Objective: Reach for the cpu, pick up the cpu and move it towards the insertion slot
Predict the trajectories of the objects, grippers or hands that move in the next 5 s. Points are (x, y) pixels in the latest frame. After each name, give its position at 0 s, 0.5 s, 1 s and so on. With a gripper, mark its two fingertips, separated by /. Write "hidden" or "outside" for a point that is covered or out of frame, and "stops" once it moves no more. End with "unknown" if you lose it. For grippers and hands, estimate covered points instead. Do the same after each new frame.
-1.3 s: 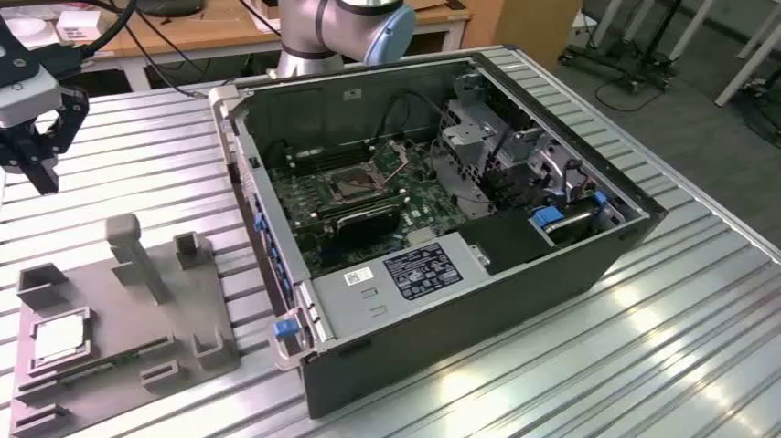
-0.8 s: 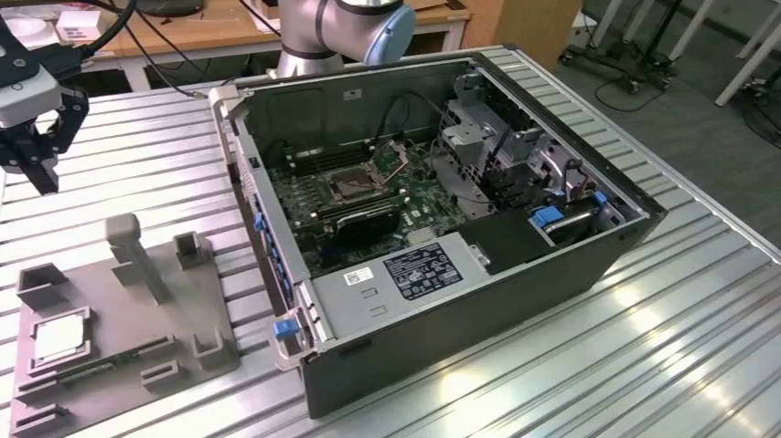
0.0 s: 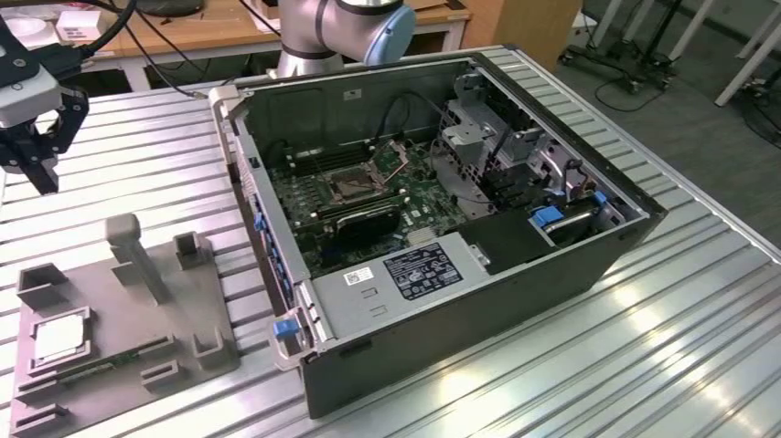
gripper: (55, 187)/(54, 187) (51, 187)/(51, 187) (38, 191)/(37, 191) (32, 197)/(31, 197) (27, 206)/(26, 206) (19, 214)/(18, 214) (14, 217)/(9, 218) (28, 213)/outside (39, 211)/outside (38, 216)/outside (40, 223)/outside

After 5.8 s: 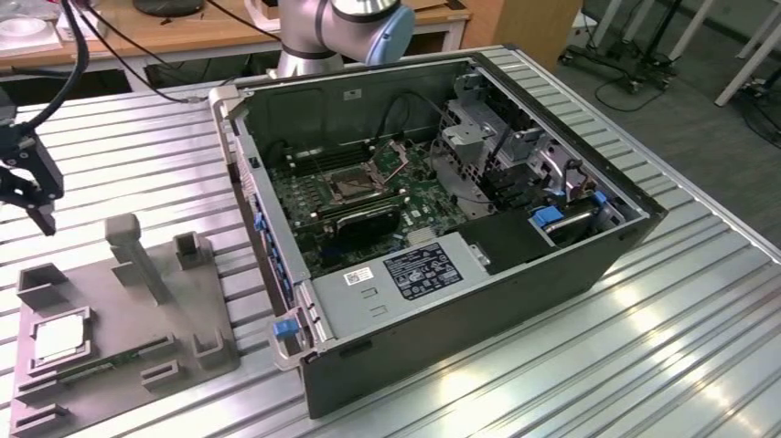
gripper: (51, 231)/outside (53, 246)/outside (55, 251)/outside (58, 257)/outside (62, 262)/outside (67, 267)/outside (71, 272)/outside (75, 277)/outside stops

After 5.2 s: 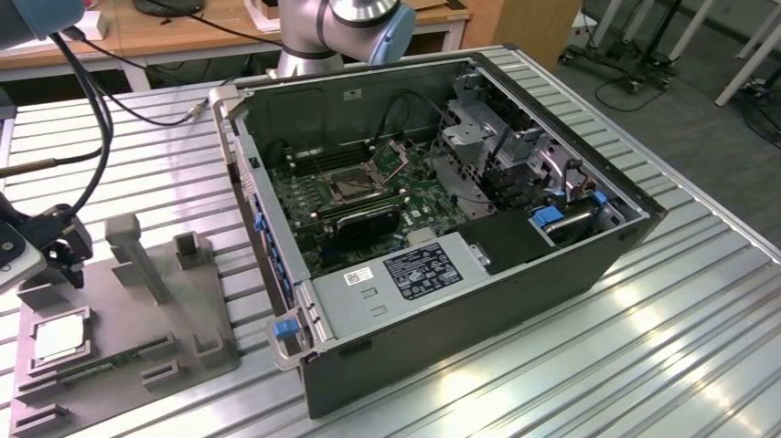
gripper: (79, 281)/outside (80, 284)/outside (82, 289)/outside (85, 295)/(2, 321) (86, 299)/(4, 324) (87, 299)/(5, 325) (87, 300)/(6, 325) (89, 301)/(8, 327) (91, 304)/(11, 329) (95, 308)/(16, 333) (96, 312)/(19, 337)

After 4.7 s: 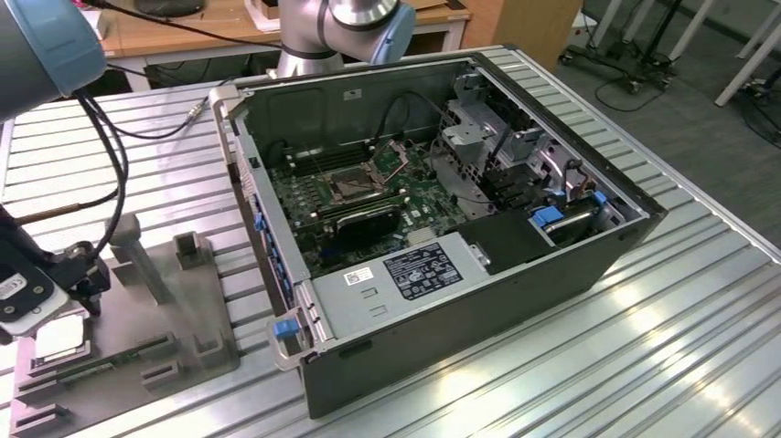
gripper: (96, 309)/(18, 334) (96, 314)/(19, 339) (98, 319)/(22, 343) (100, 322)/(25, 346) (99, 323)/(28, 347) (98, 326)/(31, 348) stops

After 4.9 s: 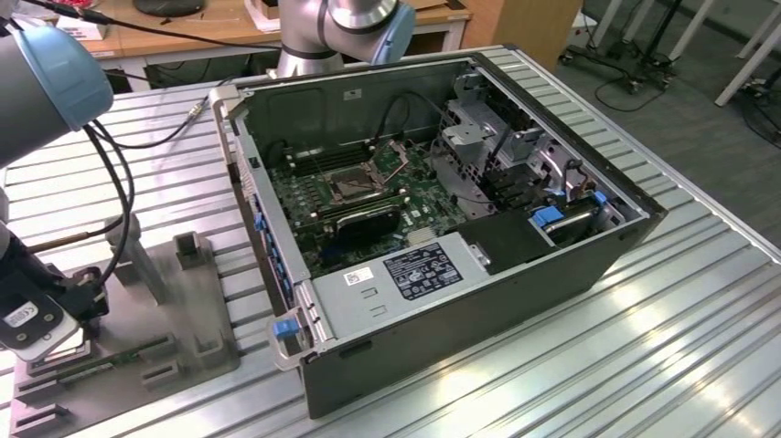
silver square CPU: (60, 337) (60, 337) (60, 337) (60, 337) (59, 336) (57, 335) (55, 332) (53, 329) stops
gripper: (96, 330)/(37, 349) (95, 329)/(36, 348) (92, 331)/(41, 347) (90, 332)/(44, 347) (90, 332)/(44, 347) (88, 330)/(42, 345) (85, 327)/(38, 342) (83, 325)/(36, 340) stops

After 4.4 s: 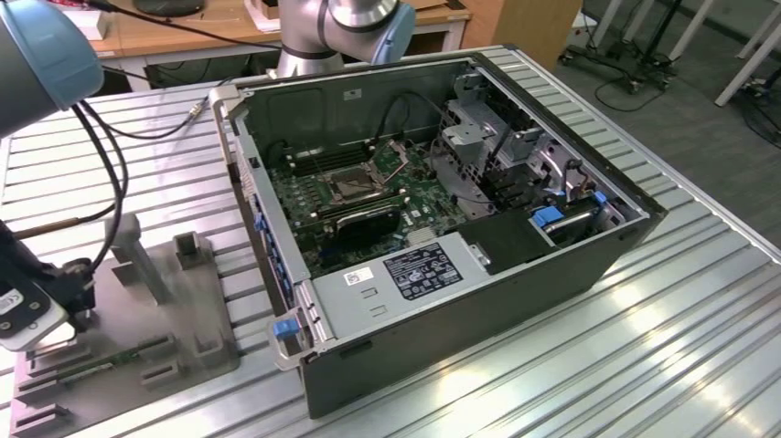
silver square CPU: (51, 327) (49, 326) (48, 324) (46, 323) (44, 321) (42, 320) (40, 317) (37, 314) (34, 311) (32, 309) (28, 306)
gripper: (82, 325)/(34, 340) (79, 322)/(31, 337) (76, 318)/(27, 334) (75, 318)/(26, 333) (75, 318)/(26, 333) (74, 317)/(24, 332) (72, 314)/(21, 330) (69, 312)/(18, 327) (67, 310)/(16, 325) (64, 307)/(13, 323) (62, 305)/(10, 321)

